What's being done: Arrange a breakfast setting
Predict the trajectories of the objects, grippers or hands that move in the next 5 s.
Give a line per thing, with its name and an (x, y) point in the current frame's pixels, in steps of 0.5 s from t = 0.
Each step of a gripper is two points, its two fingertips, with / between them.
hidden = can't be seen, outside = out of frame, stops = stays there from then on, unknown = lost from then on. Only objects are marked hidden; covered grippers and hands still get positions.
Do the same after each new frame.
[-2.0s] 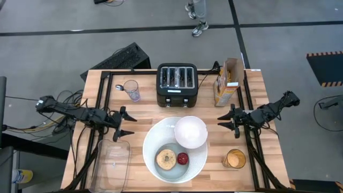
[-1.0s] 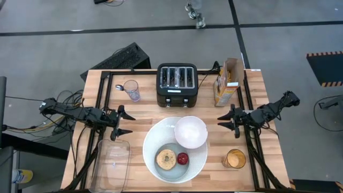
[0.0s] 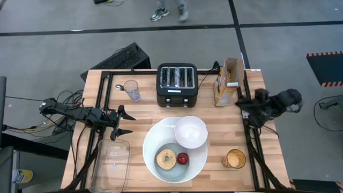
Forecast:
robot's right gripper: (240, 106)/(235, 103) (242, 94)/(239, 92) (230, 109)/(233, 109) (228, 115)/(232, 115) (225, 116)/(233, 117) (221, 110)/(235, 111) (220, 107)/(233, 107) (219, 103)/(232, 104) (219, 98)/(232, 99) (219, 94)/(231, 95) (219, 90)/(231, 92)

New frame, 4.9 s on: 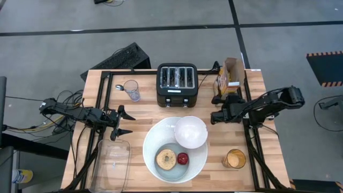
cereal box: (228, 82) (230, 81) (231, 81) (231, 80) (231, 78) (228, 78) (224, 84) (223, 90) (222, 96) (222, 101) (221, 102)
robot's right gripper: (219, 90)/(231, 92) (221, 91)/(229, 92) (223, 92)/(228, 92) (224, 92)/(230, 92) (228, 92)/(234, 91) (231, 90)/(236, 86) (232, 94)/(235, 88) (234, 100)/(233, 94) (232, 100)/(229, 95) (230, 96)/(227, 92) (229, 98)/(226, 94)

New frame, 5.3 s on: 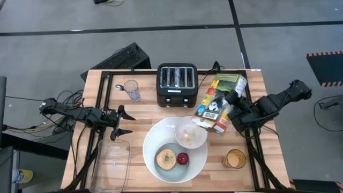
cereal box: (220, 102) (218, 102) (217, 103) (217, 102) (217, 102) (219, 102) (220, 103) (230, 85) (241, 67) (244, 66) (243, 69)
robot's right gripper: (228, 97)/(225, 94) (225, 96)/(222, 94) (225, 97)/(222, 95) (225, 97)/(222, 95) (225, 96)/(222, 95) (225, 97)/(222, 95) (229, 98)/(227, 94) (234, 96)/(234, 90) (239, 80)/(245, 76) (241, 74)/(247, 73) (234, 79)/(240, 79)

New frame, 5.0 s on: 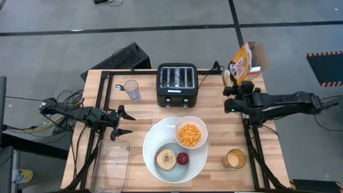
cereal box: (243, 69) (237, 73) (231, 75) (230, 76) (229, 77) stops
robot's right gripper: (234, 79)/(240, 79) (228, 83)/(233, 84) (223, 84)/(231, 85) (222, 85)/(231, 86) (220, 86)/(232, 87) (217, 92)/(228, 92) (217, 99)/(226, 97) (222, 107)/(223, 98) (236, 112)/(232, 97) (238, 123)/(231, 108) (230, 130)/(222, 116)

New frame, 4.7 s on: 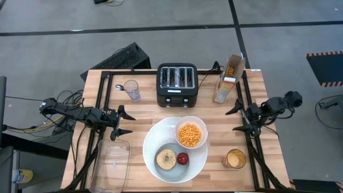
robot's left gripper: (135, 120)/(133, 132) (135, 120)/(133, 132) (135, 120)/(133, 132) (135, 120)/(133, 132) (135, 120)/(133, 132) (135, 120)/(133, 132) (135, 117)/(134, 127) (134, 113)/(135, 116) (125, 102)/(126, 103) (113, 94)/(116, 94) (109, 91)/(113, 91)
robot's right gripper: (234, 128)/(226, 113) (227, 131)/(220, 117) (223, 133)/(217, 120) stops

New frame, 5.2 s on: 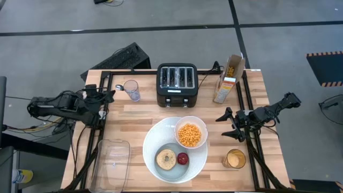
robot's left gripper: (111, 91)/(115, 91) (116, 90)/(121, 89) (118, 89)/(124, 88) (120, 87)/(125, 86) (124, 85)/(125, 85) (127, 85)/(127, 85) (125, 82)/(126, 82) (116, 81)/(118, 82) (110, 86)/(116, 86) (113, 87)/(120, 87) (117, 86)/(123, 85)

